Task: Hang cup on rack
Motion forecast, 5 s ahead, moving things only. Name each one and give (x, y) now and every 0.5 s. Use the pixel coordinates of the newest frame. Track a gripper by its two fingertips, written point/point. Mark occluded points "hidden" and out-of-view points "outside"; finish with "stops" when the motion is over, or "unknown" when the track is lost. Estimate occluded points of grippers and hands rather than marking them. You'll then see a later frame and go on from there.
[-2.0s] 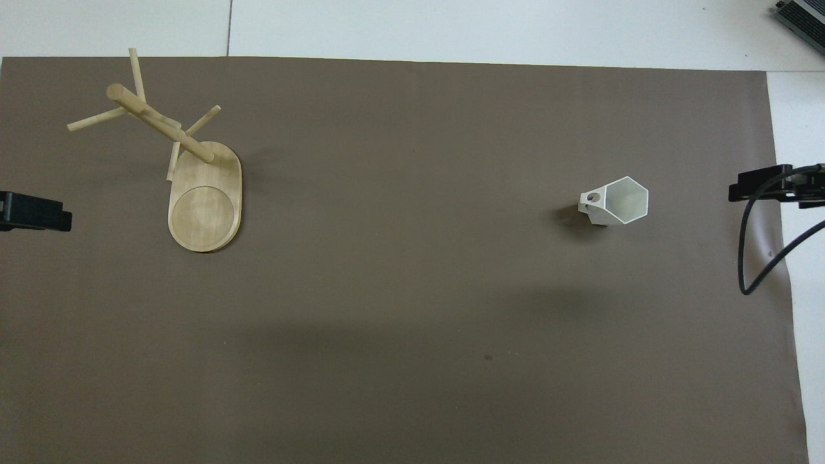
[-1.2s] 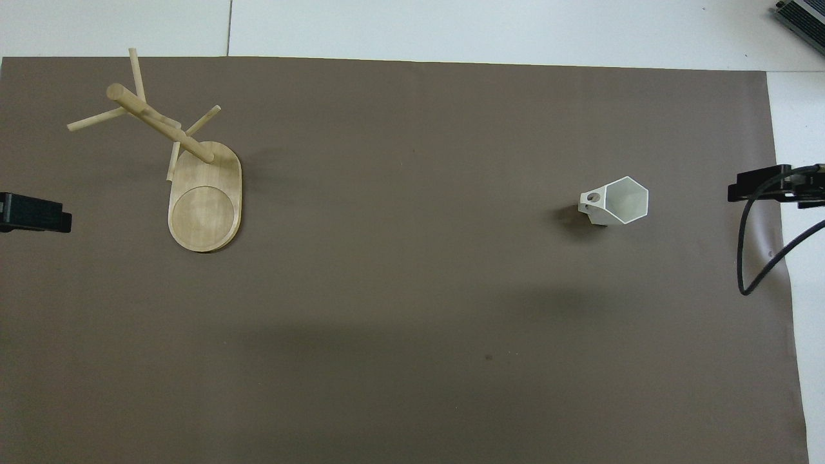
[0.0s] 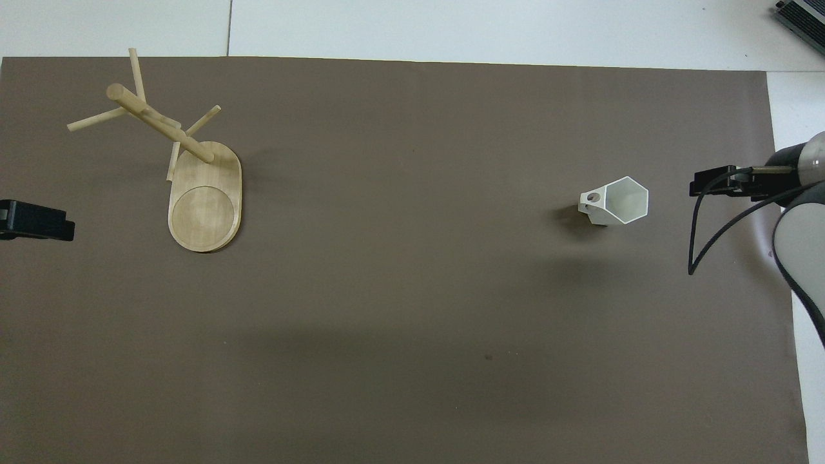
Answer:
white hexagonal cup: (615, 202) (615, 202) (615, 202) (615, 202) (615, 202) (615, 202) (615, 201) (615, 201) (613, 195) (575, 187) (502, 188)
robot's left gripper: (66, 228)/outside (65, 228)/outside (62, 228)/outside (60, 229)/outside (60, 239)/outside (55, 246)/outside (50, 247)/outside (52, 248)/outside (47, 249)/outside (63, 252)/outside (116, 236)/(44, 261)
robot's right gripper: (753, 194)/(695, 189) (696, 180)/(645, 178) (673, 195)/(625, 193) (671, 203)/(624, 201) (672, 207)/(626, 198) (658, 209)/(624, 203) (640, 206)/(638, 206) (640, 206)/(638, 206) (640, 200)/(639, 199) (607, 190)/(606, 189) (525, 193)/(524, 192)

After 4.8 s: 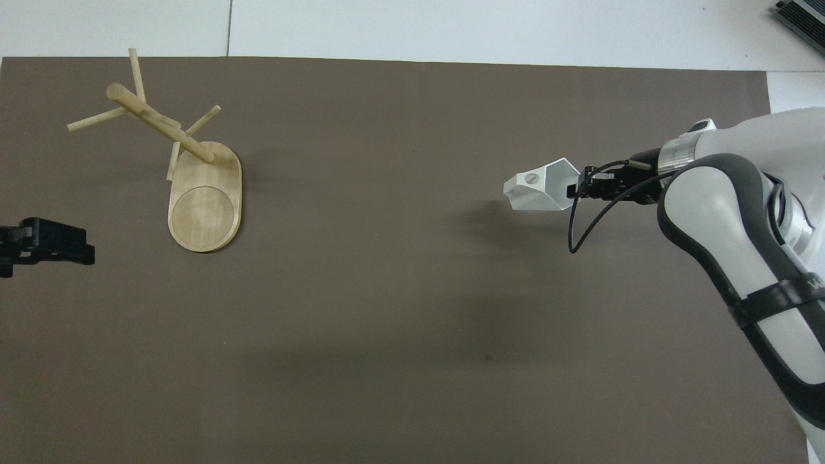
white hexagonal cup: (544, 187) (452, 190) (364, 193) (300, 198) (281, 201) (282, 200) (281, 203) (280, 206) (281, 206) (288, 205) (291, 202)
robot's left gripper: (85, 253)/(8, 265) (168, 214)/(110, 259) (203, 179)/(180, 250) (227, 171)/(232, 244) (218, 170)/(226, 239) (228, 173)/(235, 239) (242, 175)/(249, 240) (255, 179)/(260, 244) (259, 184)/(264, 234) (265, 187)/(269, 234) (268, 188)/(272, 235)
robot's right gripper: (569, 192)/(568, 192) (474, 198)/(473, 197) (398, 204)/(397, 203) (316, 215)/(314, 215) (317, 213)/(316, 212) (317, 213)/(316, 212) (317, 214)/(316, 213) (316, 216)/(315, 215) (319, 216)/(318, 215) (323, 217)/(314, 212) (342, 224)/(309, 207)

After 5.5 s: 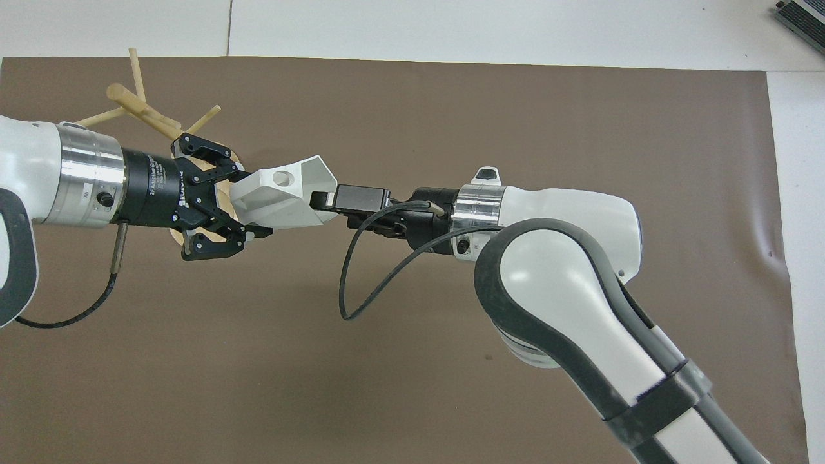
white hexagonal cup: (285, 195) (269, 176) (247, 163) (227, 152) (215, 142) (204, 136) (193, 133) (186, 131) (179, 131) (185, 132) (185, 127)
robot's left gripper: (259, 182)/(266, 227) (243, 172)/(260, 210) (217, 171)/(243, 200) (200, 168)/(230, 189) (196, 161)/(227, 177) (184, 157)/(216, 170) (177, 156)/(209, 165) (173, 155)/(205, 159) (168, 155)/(199, 154) (168, 156)/(201, 155) (161, 157)/(205, 161)
robot's right gripper: (348, 218)/(314, 200) (394, 193)/(355, 186) (468, 180)/(426, 184) (576, 185)/(531, 199) (622, 203)/(570, 214) (664, 202)/(607, 211) (704, 200)/(642, 206) (766, 216)/(698, 214) (807, 228)/(736, 221) (809, 229)/(740, 222) (810, 219)/(741, 213)

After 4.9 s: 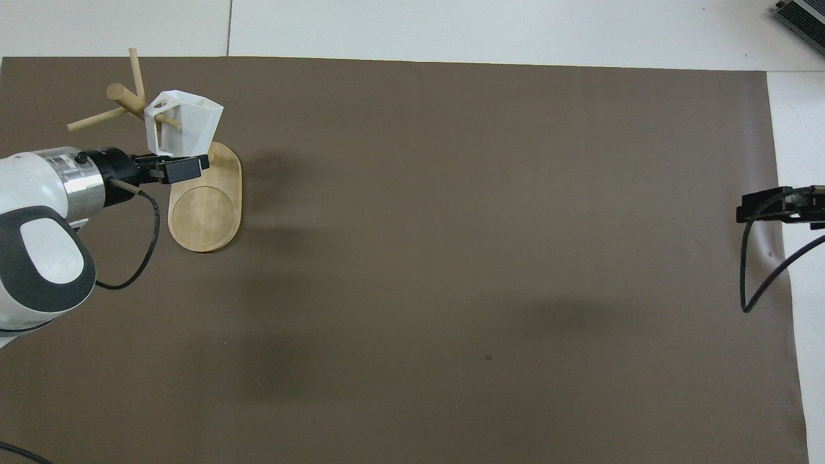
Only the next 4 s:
robot's left gripper: (160, 156)/(203, 158) (163, 161)/(205, 188) (177, 168)/(194, 225) (177, 203)/(144, 257) (158, 211)/(102, 238) (115, 214)/(48, 218) (87, 208)/(15, 211) (89, 220)/(16, 222) (87, 224)/(15, 225)

